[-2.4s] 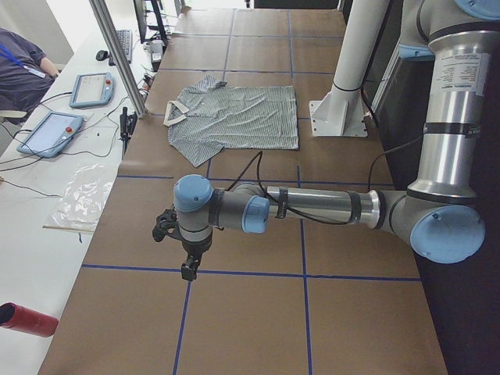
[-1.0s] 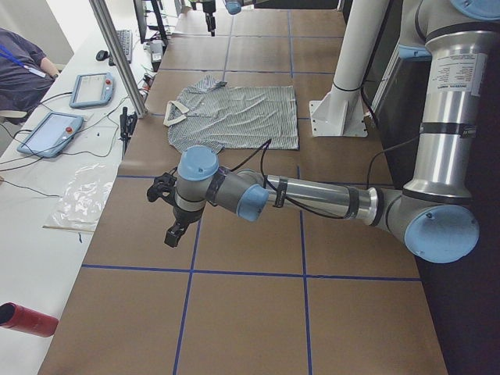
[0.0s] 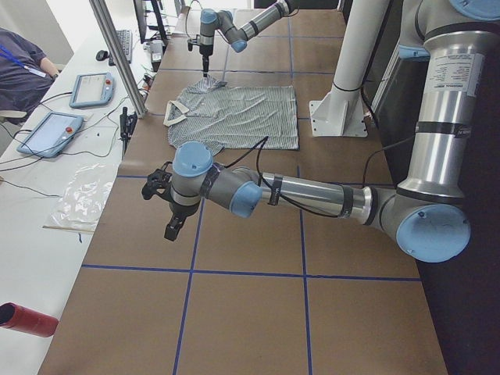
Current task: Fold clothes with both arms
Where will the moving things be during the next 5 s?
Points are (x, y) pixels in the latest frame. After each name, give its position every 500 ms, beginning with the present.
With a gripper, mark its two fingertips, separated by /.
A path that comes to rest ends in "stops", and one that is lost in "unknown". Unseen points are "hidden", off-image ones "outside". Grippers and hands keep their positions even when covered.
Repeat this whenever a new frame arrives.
robot's left gripper: (173, 236)/(187, 213) (172, 235)/(186, 211) (169, 233)/(183, 210) (168, 232)/(182, 208) (168, 231)/(182, 208) (166, 230)/(181, 207) (165, 229)/(180, 206) (165, 228)/(180, 205) (165, 226)/(180, 203) (167, 220)/(182, 196) (166, 217)/(181, 194)
robot's right gripper: (206, 78)/(206, 70) (207, 79)/(207, 72) (209, 81)/(209, 74) (208, 81)/(208, 78) (206, 80)/(206, 80) (201, 83)/(201, 83) (204, 98)/(204, 97) (207, 104)/(205, 98) (201, 94)/(198, 86) (202, 89)/(201, 80) (210, 93)/(209, 85)

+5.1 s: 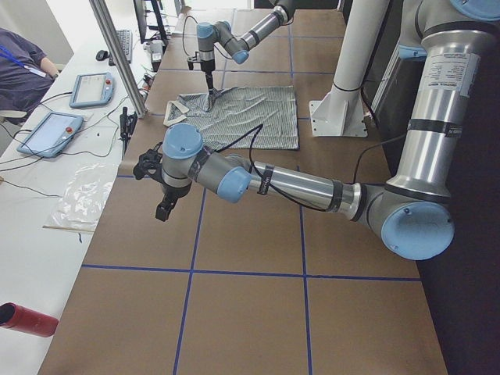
robot's left gripper: (165, 217)/(180, 194) (162, 215)/(177, 192) (160, 213)/(175, 191) (162, 204)/(175, 182) (174, 183)/(180, 163) (189, 168)/(191, 152) (195, 168)/(196, 152) (196, 169)/(197, 154) (196, 164)/(196, 154) (194, 147)/(194, 146) (194, 122)/(194, 122)
robot's right gripper: (212, 95)/(210, 87) (218, 101)/(216, 94) (224, 108)/(221, 100) (225, 105)/(223, 98) (217, 81)/(218, 72) (212, 61)/(211, 51) stops

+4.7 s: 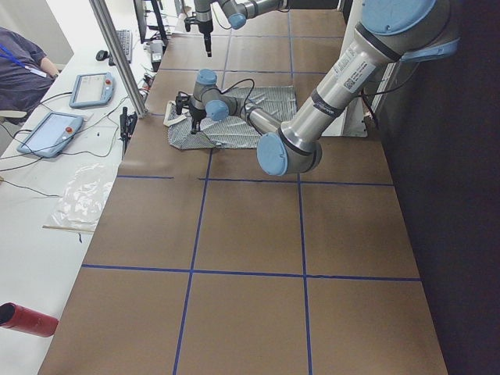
robot's left gripper: (194, 135)/(194, 134) (194, 122)/(194, 122) (197, 118)/(196, 109) (214, 116)/(213, 100) (225, 109)/(225, 92) (232, 108)/(232, 91) stops
robot's right gripper: (211, 58)/(211, 49) (213, 59)/(212, 50) (215, 61)/(214, 53) (238, 70)/(239, 62) (258, 76)/(259, 68) (271, 85)/(272, 76) (281, 92)/(283, 82) (285, 93)/(287, 83) (286, 93)/(288, 85) (288, 92)/(290, 86) (289, 89)/(290, 89)

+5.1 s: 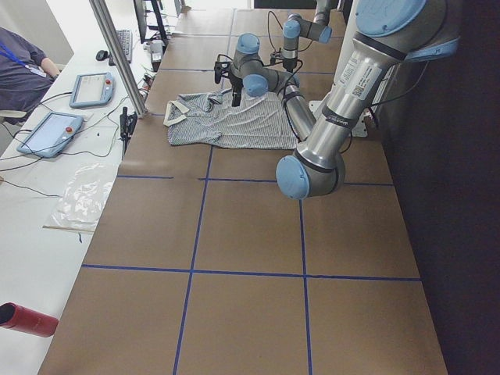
striped polo shirt: (234, 119) (234, 118) (235, 118) (235, 118) (235, 117) (235, 117) (235, 117) (235, 116) (237, 114) (244, 115) (246, 115)
robot's left gripper: (235, 107)/(235, 90) (266, 125)/(262, 109) (294, 141)/(286, 128) (298, 152)/(289, 139) (297, 155)/(289, 143) (297, 152)/(290, 141) (295, 150)/(291, 145) (295, 142)/(294, 142) (300, 125)/(300, 125) (313, 118)/(313, 117) (294, 117)/(294, 117)
robot's right gripper: (289, 88)/(289, 88) (285, 84)/(285, 84) (282, 82)/(282, 82) (282, 82)/(282, 82) (282, 82)/(282, 81) (281, 81)/(281, 81) (280, 81)/(280, 80) (281, 80)/(281, 80) (288, 72)/(288, 72) (299, 64)/(299, 64) (273, 65)/(273, 64)

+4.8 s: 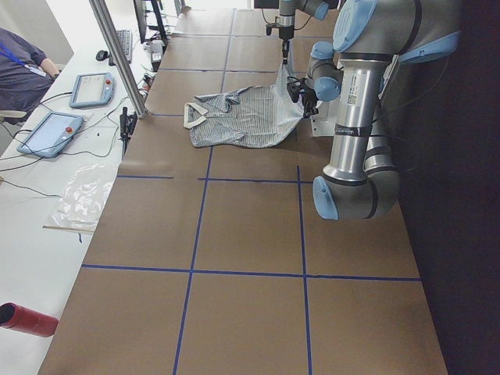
striped polo shirt: (248, 115) (239, 116) (230, 117) (222, 118) (222, 119) (222, 120) (223, 120) (223, 120) (225, 119) (228, 116) (234, 112)
robot's left gripper: (305, 117)/(305, 117) (265, 117)/(264, 117) (226, 132)/(226, 132) (203, 137)/(203, 137) (200, 139)/(200, 138) (202, 140)/(200, 126) (207, 132)/(204, 116) (209, 129)/(207, 113) (210, 129)/(207, 113) (212, 128)/(209, 112) (220, 122)/(217, 106)
robot's right gripper: (285, 65)/(285, 65) (244, 66)/(244, 65) (209, 73)/(209, 73) (198, 82)/(198, 82) (199, 85)/(199, 85) (210, 84)/(210, 79) (233, 83)/(234, 76) (241, 91)/(241, 84) (241, 92)/(241, 88) (244, 88)/(244, 88) (267, 79)/(267, 79)

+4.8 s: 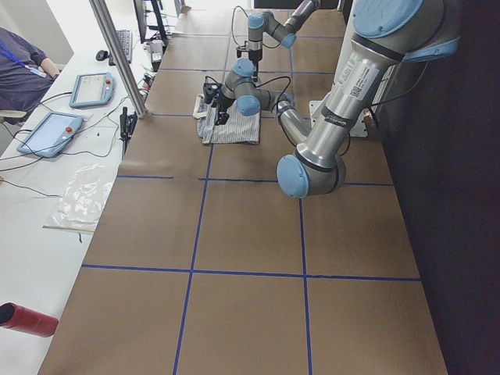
striped polo shirt: (230, 114) (245, 106) (261, 98) (262, 98) (262, 98) (262, 98) (262, 98) (262, 98) (257, 101) (253, 104) (248, 108)
robot's left gripper: (217, 124)/(214, 108) (227, 118)/(224, 102) (238, 115)/(235, 99) (262, 123)/(256, 109) (272, 127)/(264, 115) (272, 129)/(263, 118) (273, 131)/(266, 121) (273, 128)/(269, 122) (270, 124)/(270, 124) (253, 127)/(253, 127) (228, 136)/(227, 135)
robot's right gripper: (258, 82)/(258, 81) (290, 73)/(290, 73) (303, 71)/(302, 68) (290, 67)/(288, 63) (281, 64)/(279, 60) stops

